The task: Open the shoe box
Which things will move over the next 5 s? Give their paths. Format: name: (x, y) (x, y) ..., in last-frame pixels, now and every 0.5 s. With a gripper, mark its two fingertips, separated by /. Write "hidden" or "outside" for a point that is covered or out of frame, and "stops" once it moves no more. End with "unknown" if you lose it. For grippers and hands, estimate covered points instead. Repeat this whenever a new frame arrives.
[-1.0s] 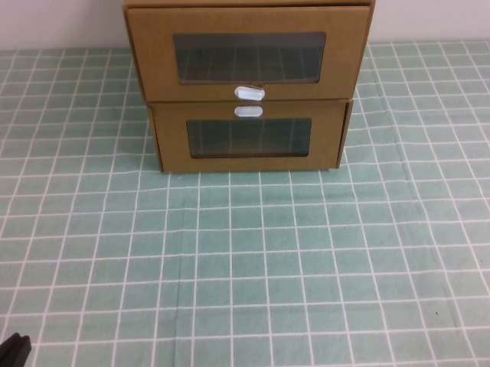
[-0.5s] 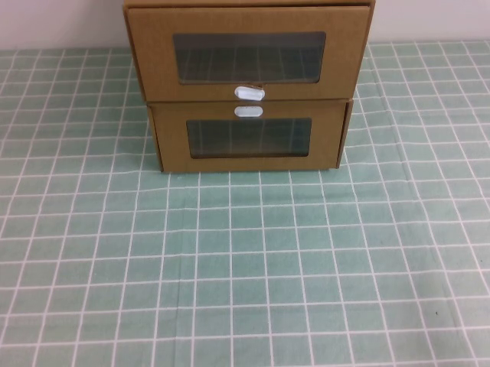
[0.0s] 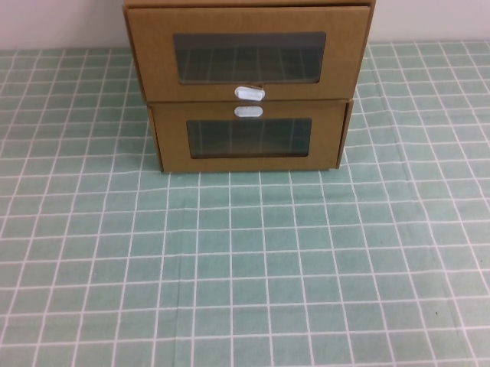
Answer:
brown cardboard shoe box drawer: (249, 55) (249, 55) (249, 55) (249, 55) (251, 59) (253, 62) (254, 67) (254, 67) (257, 98) (255, 110) (253, 112)
left gripper: outside outside outside outside (224, 2)/(224, 0) (231, 2)/(231, 0) (242, 6)/(242, 2) (243, 6)/(243, 2) (228, 2)/(228, 0) (228, 2)/(228, 0) outside
right gripper: outside outside outside outside (289, 148)/(303, 117) (253, 126)/(264, 106) (252, 109)/(258, 99) (253, 106)/(259, 97) (250, 177)/(258, 165) (236, 205)/(258, 169) (193, 164)/(241, 88)

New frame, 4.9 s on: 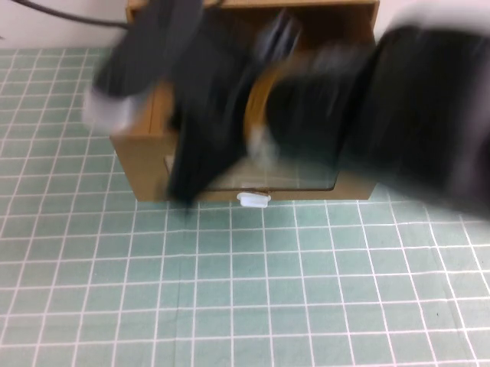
left gripper: outside outside outside outside (17, 244)/(29, 249) (2, 230)/(11, 236) (0, 285)/(6, 289) (6, 319)/(13, 322) (14, 335)/(25, 338) stops

